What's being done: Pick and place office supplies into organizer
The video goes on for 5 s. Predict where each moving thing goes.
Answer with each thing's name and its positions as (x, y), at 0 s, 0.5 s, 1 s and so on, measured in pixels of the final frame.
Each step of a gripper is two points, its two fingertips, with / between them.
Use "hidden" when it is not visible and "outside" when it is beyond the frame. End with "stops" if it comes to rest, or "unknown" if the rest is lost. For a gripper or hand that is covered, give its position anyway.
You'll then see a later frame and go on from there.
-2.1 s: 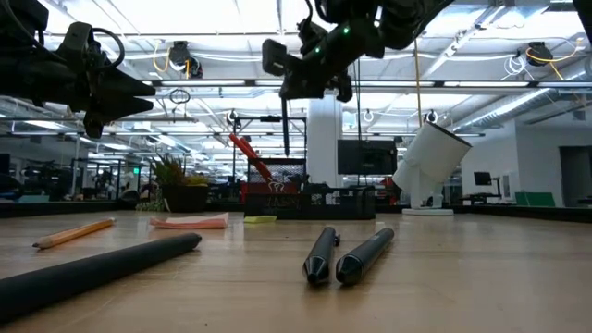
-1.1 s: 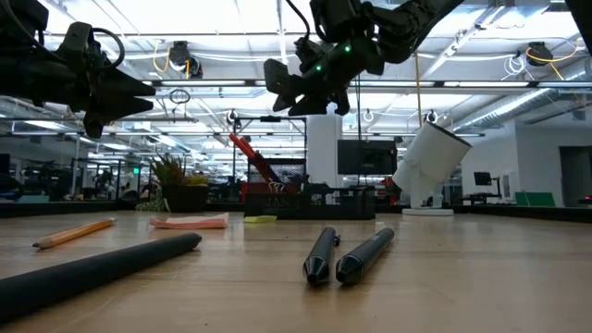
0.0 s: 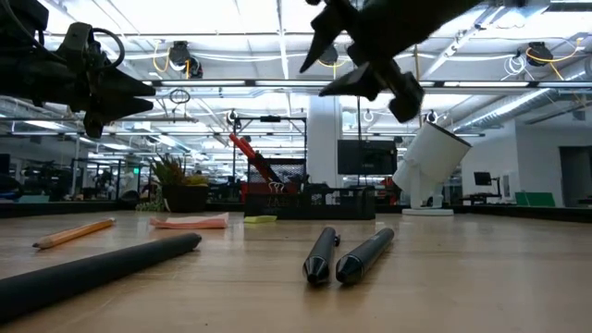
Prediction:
black stylus pen: (366, 254) (366, 254) (366, 254) (366, 254) (366, 254) (366, 254) (366, 254) (361, 254) (348, 253) (334, 252) (329, 244)
black pen with clip: (320, 254) (320, 254) (320, 254) (320, 254) (320, 254) (320, 254) (320, 254) (317, 254) (308, 254) (297, 253) (276, 251)
robot's right gripper: (305, 68)/(321, 87) (312, 139)/(336, 158) (346, 143)/(388, 157) (351, 173)/(429, 178) (350, 200)/(442, 197) (354, 225)/(443, 229) (350, 239)/(438, 247) (349, 240)/(410, 247) (365, 242)/(392, 246) (362, 239)/(373, 242) (362, 230)/(374, 233)

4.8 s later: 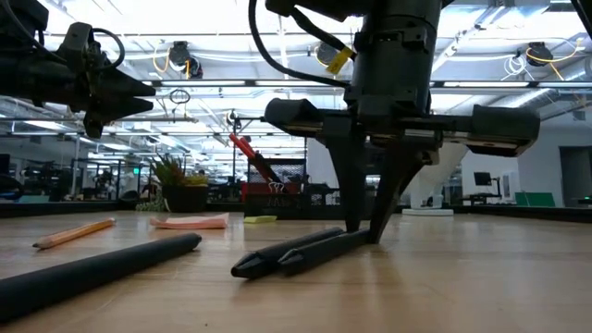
black stylus pen: (326, 251) (333, 235) (315, 237) (315, 237) (315, 237) (315, 237) (315, 237) (316, 237) (316, 237) (317, 238) (311, 238)
black pen with clip: (288, 252) (258, 251) (252, 250) (252, 250) (252, 250) (252, 250) (252, 250) (252, 250) (252, 250) (249, 249) (241, 248)
robot's right gripper: (360, 236)/(372, 239) (362, 220)/(372, 222) (349, 186)/(359, 189) (333, 177)/(349, 182) (312, 197)/(364, 210) (318, 219)/(373, 234) (329, 226)/(385, 234) (351, 243)/(410, 244) (341, 244)/(399, 247) (347, 243)/(376, 245) (341, 242)/(348, 243)

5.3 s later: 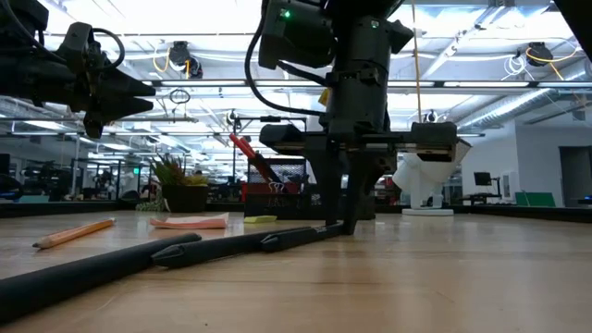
black stylus pen: (303, 238) (324, 211) (338, 193) (326, 211) (321, 218) stops
robot's right gripper: (343, 241)/(351, 242) (358, 201)/(365, 202) (336, 152)/(342, 153) (296, 98)/(297, 98) (283, 103)/(284, 103) (289, 124)/(289, 124) (293, 85)/(293, 85) (332, 75)/(313, 81) (346, 191)/(319, 172) (332, 154)/(332, 154) (332, 183)/(337, 183)

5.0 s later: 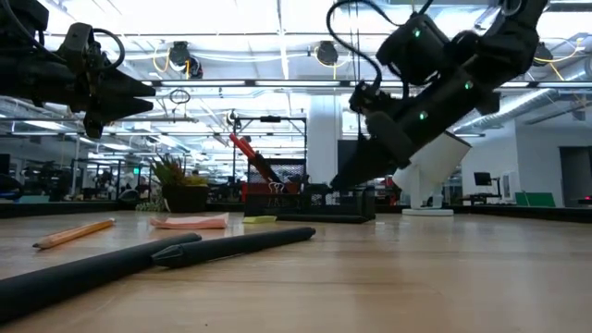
black stylus pen: (321, 218) (321, 218) (321, 218) (316, 218) (308, 219) (304, 216) (310, 187) (281, 119) (268, 91) (260, 79) (249, 75)
yellow sticky note pad: (260, 219) (260, 219) (260, 219) (260, 219) (258, 219) (252, 220) (246, 221) stops
robot's left gripper: (156, 106)/(156, 93) (156, 106)/(156, 93) (156, 106)/(156, 93) (156, 106)/(156, 93) (156, 106)/(156, 93) (156, 106)/(156, 93) (156, 106)/(156, 93) (157, 95)/(157, 81) (158, 89)/(157, 66) (172, 83)/(170, 48) (192, 79)/(191, 51)
robot's right gripper: (332, 183)/(337, 183) (355, 214)/(360, 211) (354, 216)/(358, 215) (342, 240)/(346, 238) (358, 259)/(360, 255) (357, 255)/(358, 255) (338, 185)/(339, 185) (309, 125)/(310, 126) (281, 93)/(282, 95) (270, 83)/(272, 85) (249, 74)/(251, 76)

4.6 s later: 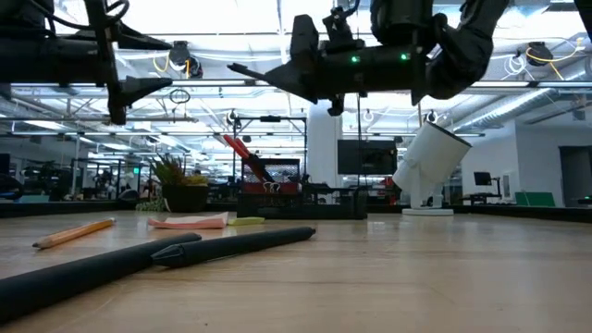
black stylus pen: (259, 77) (247, 74) (235, 72) (226, 72) (231, 83) (232, 90) (247, 98) (258, 123) (268, 149) (276, 170) (273, 171)
robot's left gripper: (176, 80)/(174, 48) (198, 79)/(198, 53) (225, 79)/(228, 55) (230, 70)/(231, 62) (229, 63)/(229, 56) (228, 69)/(229, 64) (260, 65)/(262, 61) (285, 93)/(287, 90) (286, 127)/(290, 123) (288, 119)/(301, 107) (287, 77)/(298, 64)
robot's right gripper: (267, 78)/(269, 80) (245, 76)/(246, 78) (238, 72)/(240, 74) (238, 74)/(240, 76) (241, 104)/(246, 106) (283, 114)/(287, 117) (336, 104)/(337, 108) (345, 87)/(344, 92) (346, 94)/(346, 98) (347, 96)/(346, 101) (349, 101)/(348, 106)

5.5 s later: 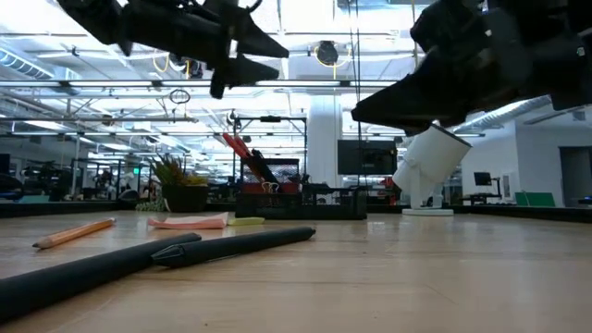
black pen with clip: (233, 246) (233, 246) (233, 246) (225, 244) (217, 243) (227, 238) (235, 182) (223, 95) (214, 55) (213, 44) (213, 33)
black pen with white lettering: (92, 273) (92, 273) (92, 273) (81, 268) (69, 264) (36, 251) (30, 247) stops
robot's left gripper: (282, 73)/(289, 53) (257, 88)/(266, 65) (246, 52)/(251, 17) (237, 25)/outside (236, 19)/outside (236, 20)/outside (236, 23)/outside (224, 29)/outside (197, 73)/(215, 20) (182, 73)/(201, 18) (175, 76)/(195, 21)
robot's right gripper: (356, 107)/(353, 112) (384, 111)/(365, 118) (344, 196)/(302, 192) (321, 240)/(285, 233) (316, 284)/(295, 279) (313, 282)/(308, 281) (305, 198)/(299, 196) (303, 91)/(298, 87) (285, 74)/(281, 69) (267, 64)/(264, 60) (257, 45)/(255, 42)

